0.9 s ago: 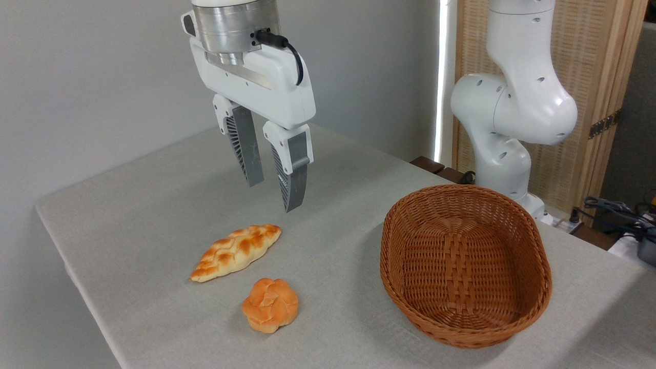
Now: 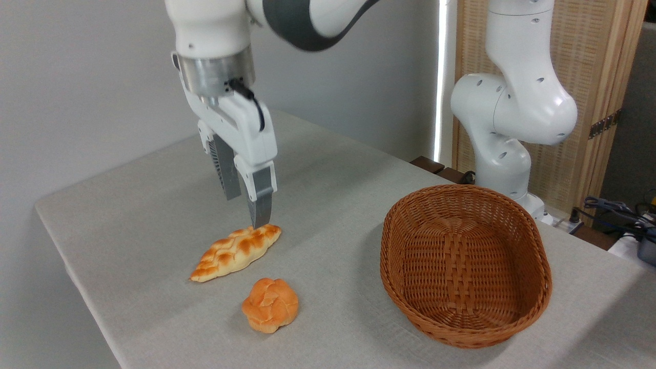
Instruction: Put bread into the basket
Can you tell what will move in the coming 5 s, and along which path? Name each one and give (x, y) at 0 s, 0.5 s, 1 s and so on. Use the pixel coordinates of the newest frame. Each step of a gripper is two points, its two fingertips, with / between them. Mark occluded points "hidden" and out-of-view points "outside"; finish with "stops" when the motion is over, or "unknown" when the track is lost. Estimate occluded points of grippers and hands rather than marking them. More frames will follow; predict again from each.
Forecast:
long braided bread: (236, 253) (236, 253) (236, 253) (236, 253) (237, 253) (236, 250) (262, 206) (285, 183) (296, 187) (310, 196) (379, 178)
robot gripper: (234, 199)/(261, 225) (230, 220)/(250, 247) (236, 235)/(253, 257) (238, 241)/(251, 257) (241, 245)/(250, 255) (240, 239)/(248, 248) (265, 196)/(273, 204) (289, 174)/(295, 182) (300, 178)/(306, 187) (315, 187)/(321, 195) (382, 170)/(389, 178)

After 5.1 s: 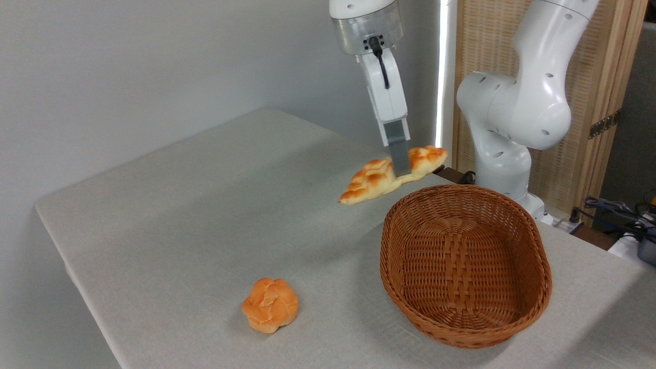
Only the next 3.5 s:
long braided bread: (393, 174) (442, 194) (444, 203) (447, 212) (454, 246) stops
robot gripper: (396, 167)/(403, 174) (444, 184)/(453, 193) (446, 201)/(455, 209) (437, 194)/(452, 209) (389, 170)/(407, 192) (282, 157)/(311, 182) (269, 160)/(301, 184) (256, 163)/(292, 186)

